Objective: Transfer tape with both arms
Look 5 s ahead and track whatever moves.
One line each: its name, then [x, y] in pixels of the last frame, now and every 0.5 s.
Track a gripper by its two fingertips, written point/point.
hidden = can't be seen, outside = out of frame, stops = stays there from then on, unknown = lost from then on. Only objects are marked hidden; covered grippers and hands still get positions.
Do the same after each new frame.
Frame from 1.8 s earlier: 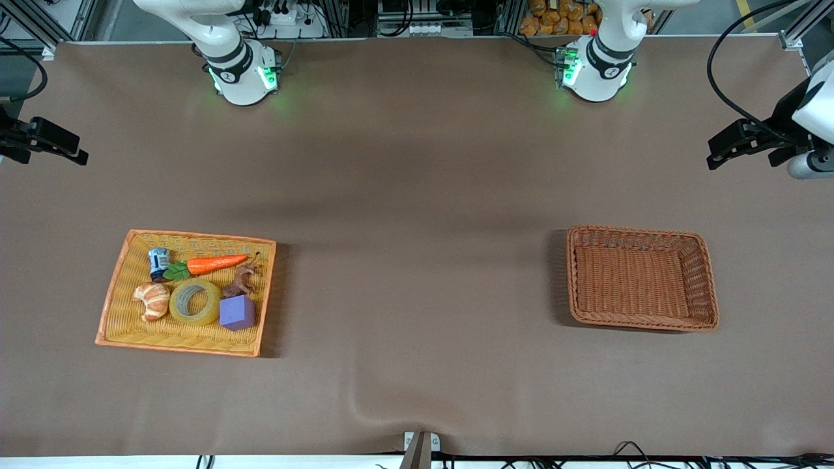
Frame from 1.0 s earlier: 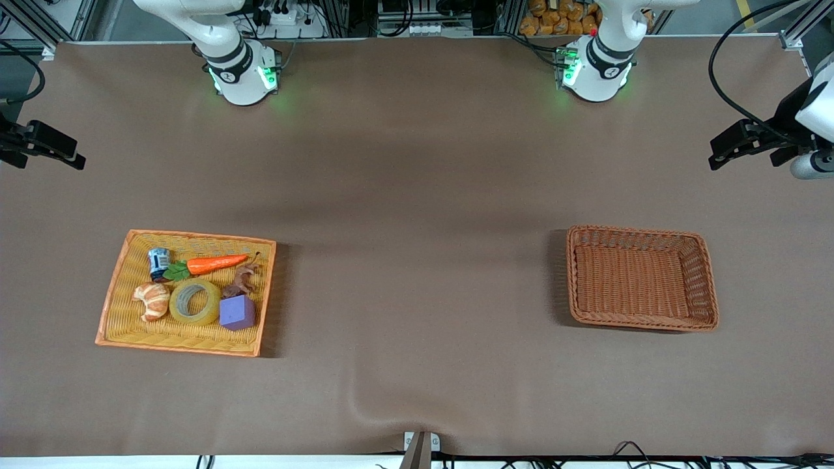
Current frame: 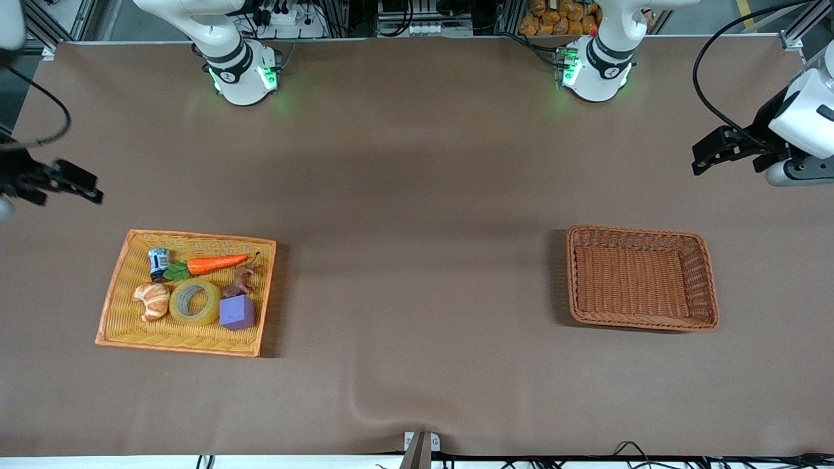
yellow tape roll: [195, 302] [195, 302] [195, 302] [195, 302] [199, 300] [259, 286] [343, 269] [427, 252] [442, 248] stops
robot's left gripper: [697, 171]/[753, 168] [698, 185]/[753, 182] [693, 197]/[747, 193] [693, 198]/[747, 194] [693, 199]/[747, 195] [695, 199]/[749, 195] [696, 199]/[750, 195] [695, 199]/[749, 196] [683, 204]/[735, 201] [640, 213]/[690, 208] [542, 244]/[583, 233]
robot's right gripper: [49, 204]/[101, 201] [142, 285]/[185, 268] [180, 306]/[213, 286] [195, 299]/[217, 286] [210, 287]/[218, 283] [214, 276]/[223, 271] [390, 236]/[400, 233] [453, 240]/[461, 238] [432, 245]/[459, 240] [271, 247]/[315, 239] [132, 207]/[184, 199]

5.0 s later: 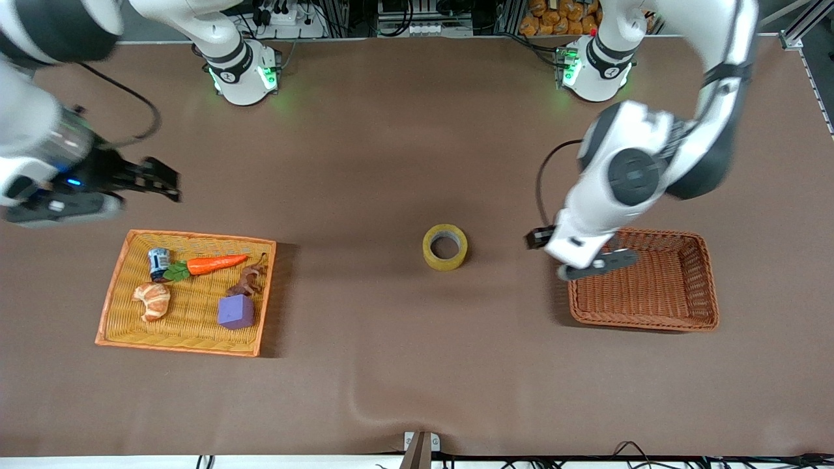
yellow tape roll: [444, 246] [444, 246] [444, 246] [444, 246] [443, 248] [492, 265] [558, 274] [633, 273] [631, 275] stops
robot's left gripper: [539, 244]/[580, 233] [469, 249]/[505, 240] [445, 250]/[478, 242] [444, 246]/[472, 239] [452, 245]/[463, 242] [470, 257]/[478, 255] [593, 275]/[603, 273] [653, 273]/[662, 272] [642, 279]/[656, 278] [672, 298]/[711, 293] [724, 278]/[774, 273]
robot's right gripper: [129, 206]/[180, 198] [39, 164]/[92, 164] [15, 137]/[69, 138] [20, 150]/[76, 152] [21, 152]/[77, 154] [25, 153]/[80, 154] [27, 153]/[81, 154] [28, 153]/[83, 154] [31, 153]/[86, 154] stops

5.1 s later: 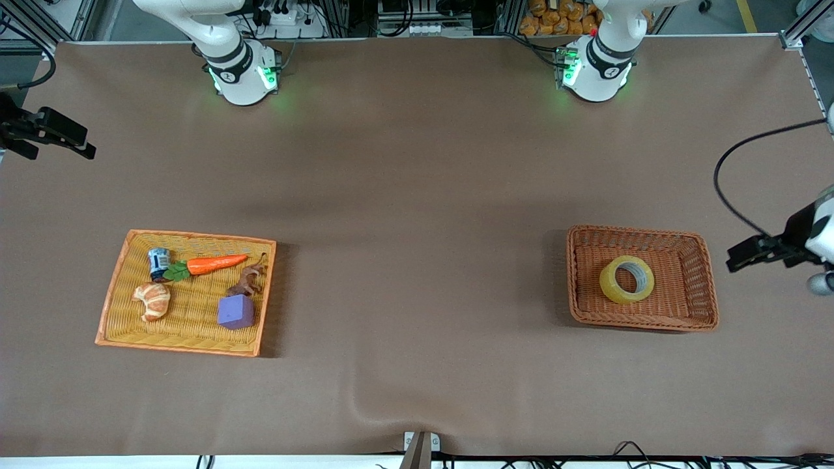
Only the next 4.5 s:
robot's left gripper: [733, 267]/[784, 262] [750, 221]/[808, 216] [747, 195]/[804, 191] [743, 176]/[802, 173] [730, 157]/[789, 155] [728, 150]/[786, 149] [722, 149]/[780, 148] [710, 154]/[768, 154] [711, 159]/[768, 158] [716, 159]/[774, 158]
robot's right gripper: [38, 154]/[91, 154] [38, 154]/[91, 154] [39, 153]/[91, 152] [40, 153]/[93, 152] [40, 153]/[93, 152] [38, 154]/[91, 154] [18, 152]/[74, 152] [24, 156]/[79, 155] [30, 156]/[85, 156] [32, 157]/[86, 156]

